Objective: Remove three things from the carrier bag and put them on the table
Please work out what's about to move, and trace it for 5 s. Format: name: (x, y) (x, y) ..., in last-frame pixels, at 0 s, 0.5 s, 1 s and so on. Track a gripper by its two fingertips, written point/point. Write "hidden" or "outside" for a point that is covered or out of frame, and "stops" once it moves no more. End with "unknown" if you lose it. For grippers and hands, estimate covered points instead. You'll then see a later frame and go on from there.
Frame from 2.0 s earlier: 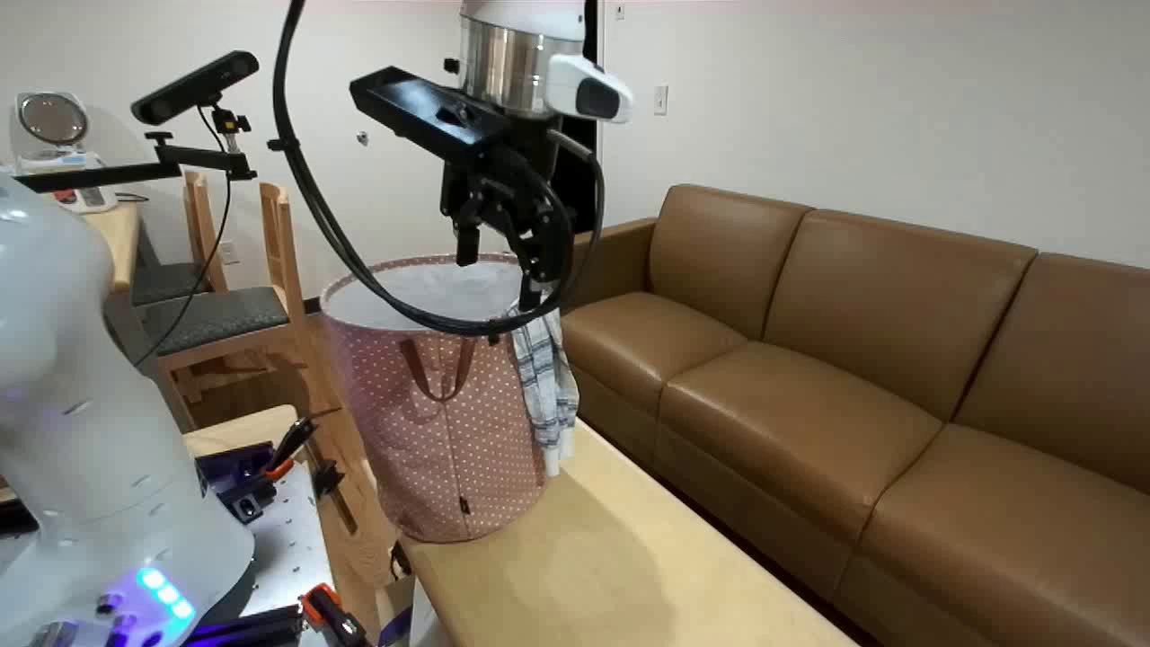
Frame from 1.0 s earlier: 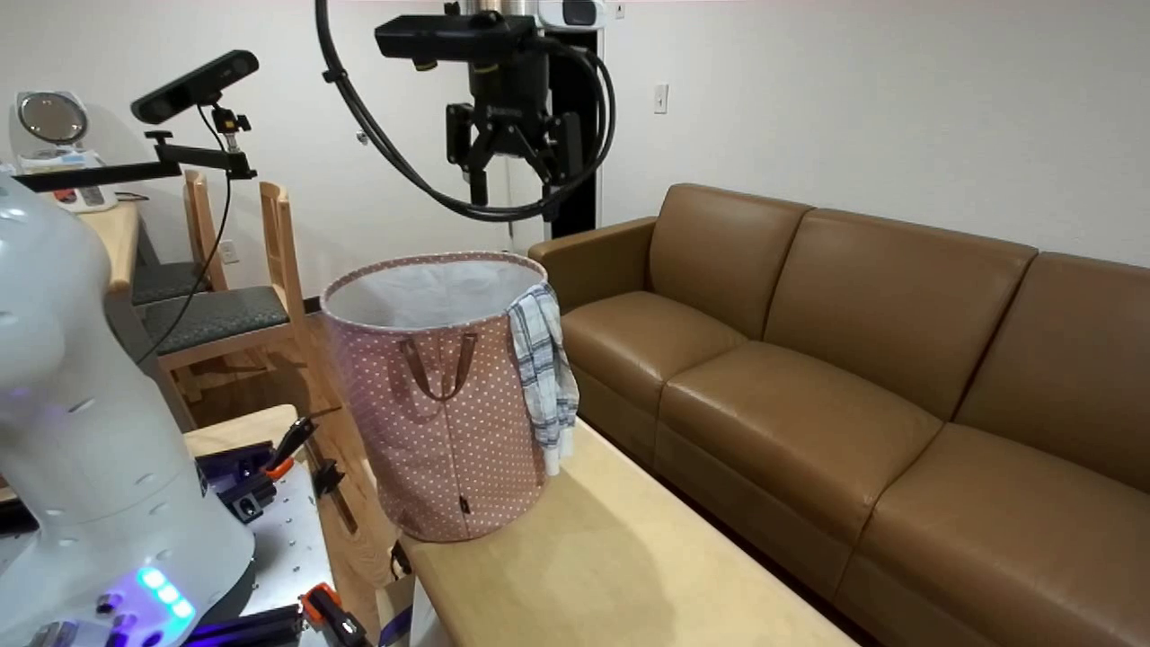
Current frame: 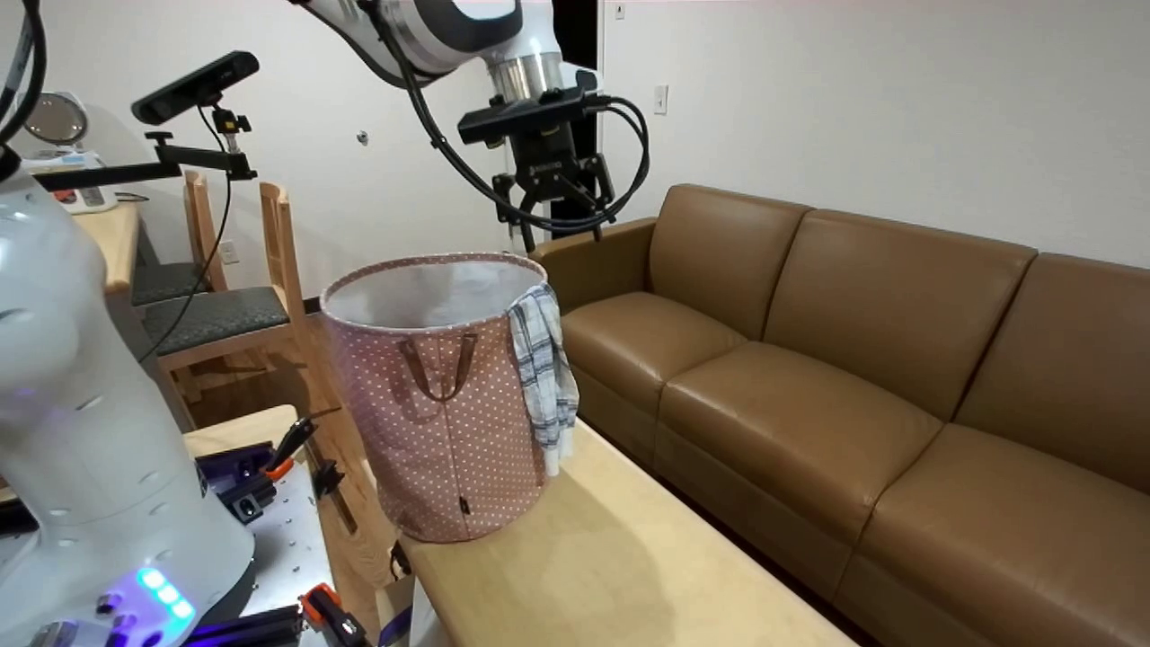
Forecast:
gripper: (597, 241)/(535, 251) (545, 254)/(491, 270) (528, 277)/(478, 295) (520, 283)/(476, 303) (525, 306)/(496, 328) (520, 322)/(500, 346) (511, 325)/(498, 349) (510, 325)/(497, 349) (506, 344)/(487, 366) (503, 359)/(482, 378) (508, 371)/(487, 386)

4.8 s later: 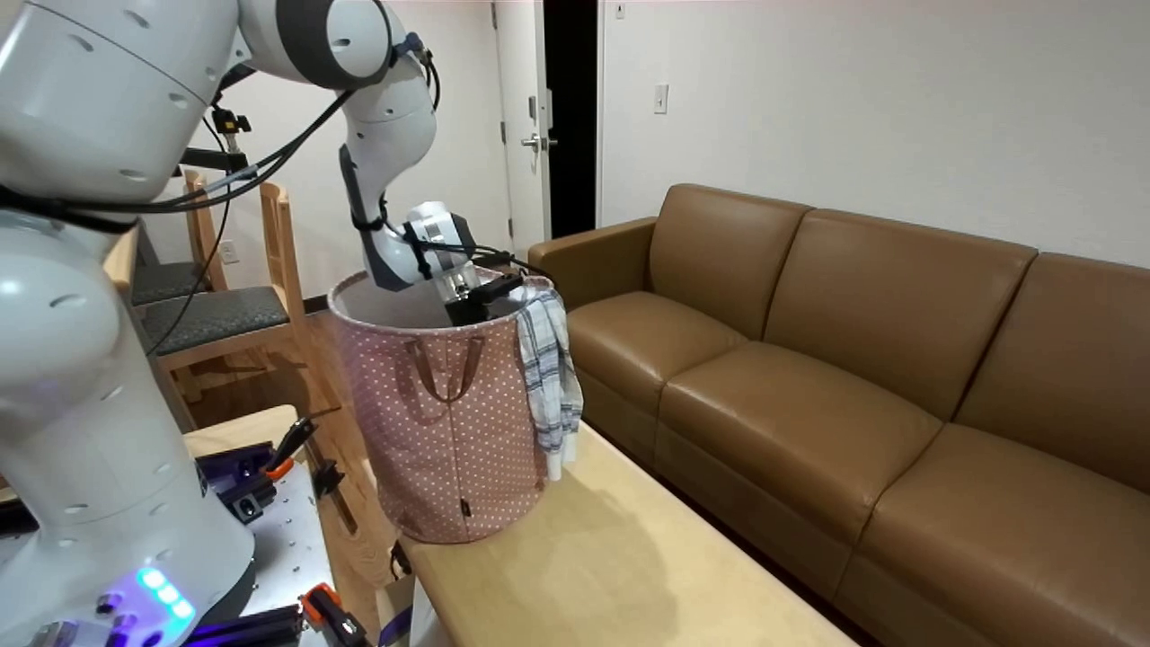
blue and white plaid shirt: (541, 376) (546, 381) (542, 376) (535, 368) (516, 354) (506, 336) (497, 319) stops
gripper: (505, 365)/(483, 382) (508, 379)/(494, 389) (503, 385)/(500, 387) (495, 361)/(494, 362) (479, 302)/(479, 303) (471, 284)/(470, 285) (466, 246)/(465, 246) (466, 228)/(465, 229) stops

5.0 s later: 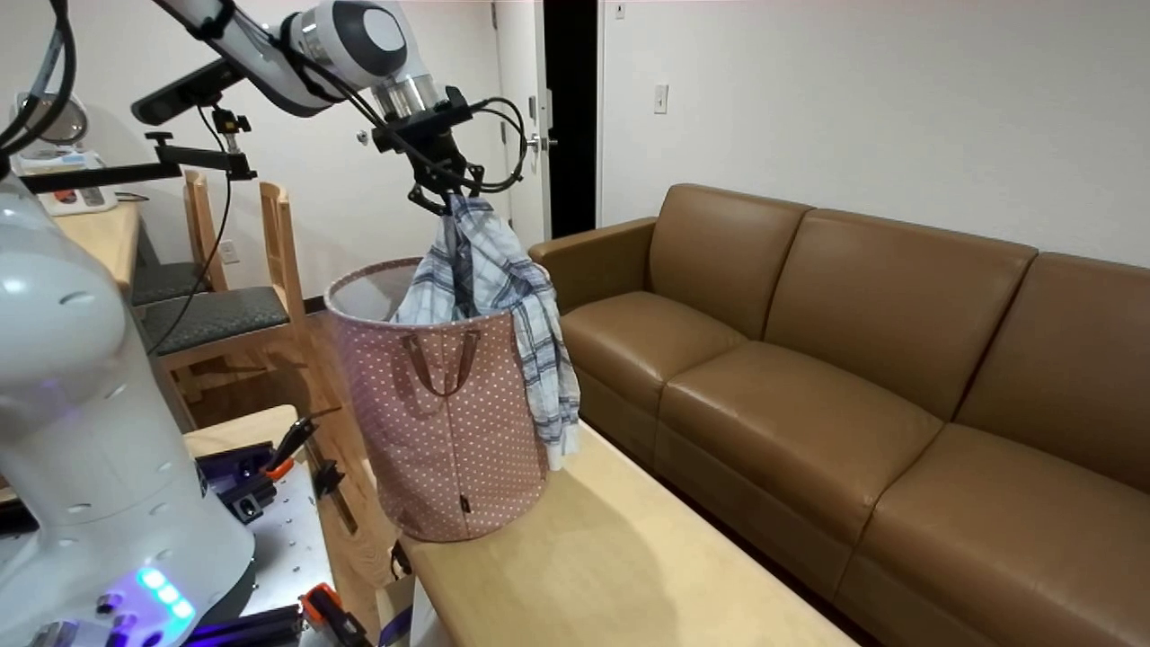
blue and white plaid shirt: (496, 313) (489, 294) (458, 307) (440, 302) (480, 227) (504, 273) (524, 349) (552, 421) (569, 443) (571, 456) (587, 505)
gripper: (471, 233)/(470, 234) (462, 202)/(461, 202) (462, 168)/(460, 168) (470, 159)/(469, 160) outside outside (556, 192)/(555, 192) (585, 311)/(584, 310) (588, 313)/(588, 312) (639, 366)/(638, 365) (633, 451)/(632, 450)

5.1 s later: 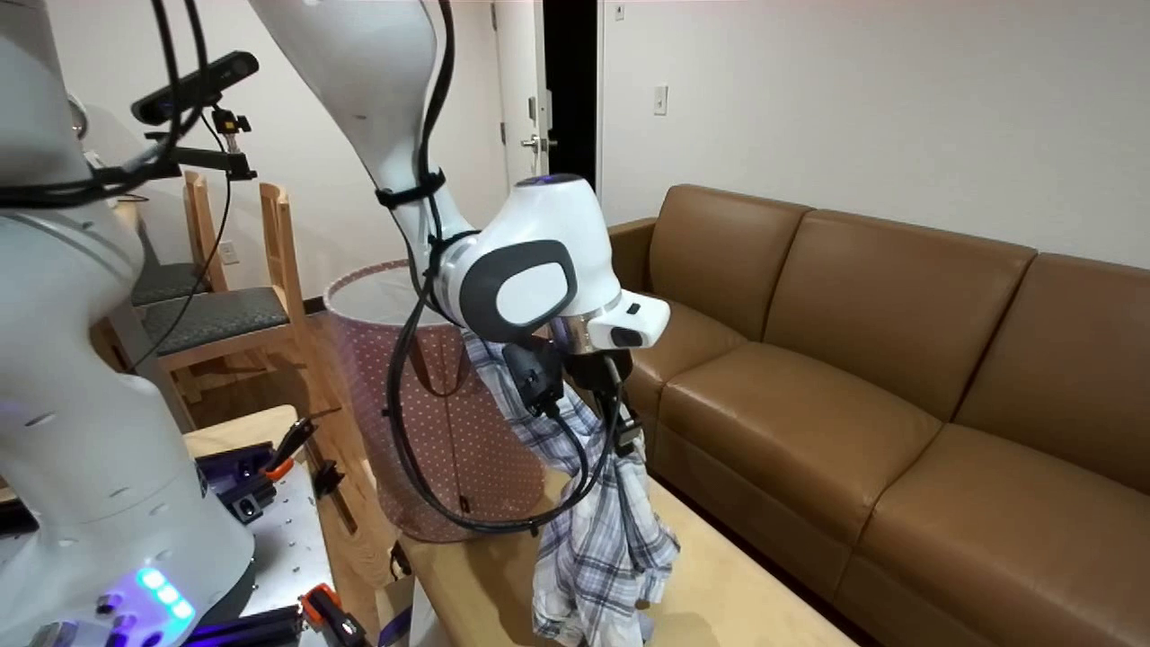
blue and white plaid shirt: (586, 510) (568, 508) (562, 523) (557, 520) (551, 517) (549, 515) (546, 512) (546, 508) stops
gripper: (625, 453)/(625, 452) (595, 441)/(594, 440) (592, 490)/(591, 489) (589, 508)/(588, 507) (589, 538)/(588, 537) (597, 550)/(596, 549) (600, 549)/(590, 537) (611, 543)/(586, 511) (607, 481)/(576, 453) (584, 405)/(553, 390) (574, 379)/(545, 365)

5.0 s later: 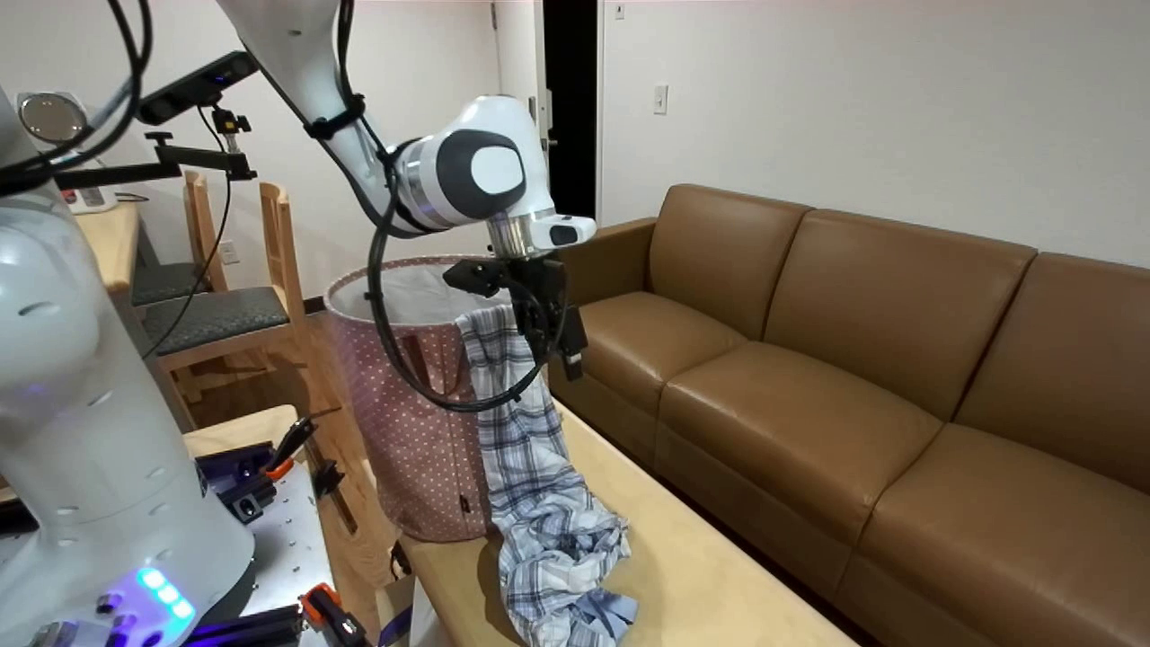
gripper: (574, 379)/(545, 365) (565, 326)/(535, 311) (531, 310)/(499, 297) (509, 317)/(475, 306) (504, 334)/(486, 328) (510, 333)/(484, 326) (511, 331)/(485, 324) (507, 315)/(497, 319) (504, 308)/(502, 309) (513, 301)/(499, 313) (504, 262)/(480, 295)

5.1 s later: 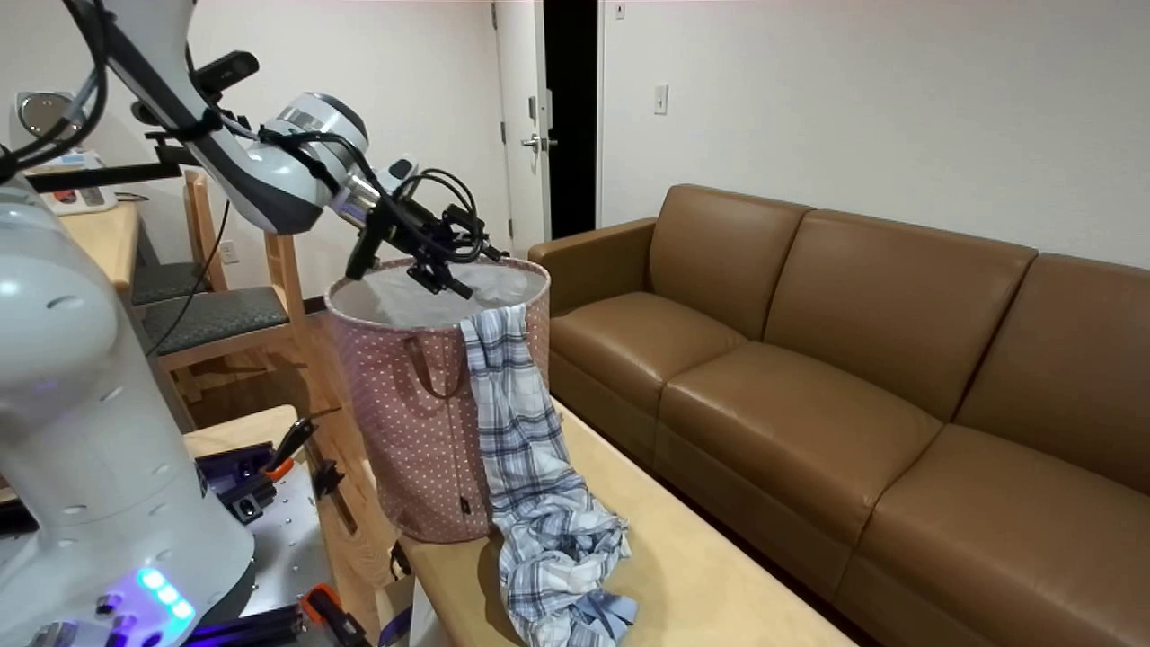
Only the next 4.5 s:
blue and white plaid shirt: (544, 501) (544, 501) (544, 501) (544, 501) (544, 501) (544, 501) (541, 501) (543, 483) (552, 506) (563, 553)
pink polka dot laundry bag: (446, 392) (446, 392) (447, 392) (448, 392) (449, 392) (449, 394) (462, 404) stops
gripper: (500, 259)/(474, 293) (495, 295)/(467, 333) (497, 335)/(464, 371) (504, 349)/(486, 369) (502, 359)/(500, 361) (510, 348)/(509, 350) (501, 336)/(501, 337) (511, 288)/(511, 289) (538, 289)/(538, 290) (575, 409)/(573, 409)

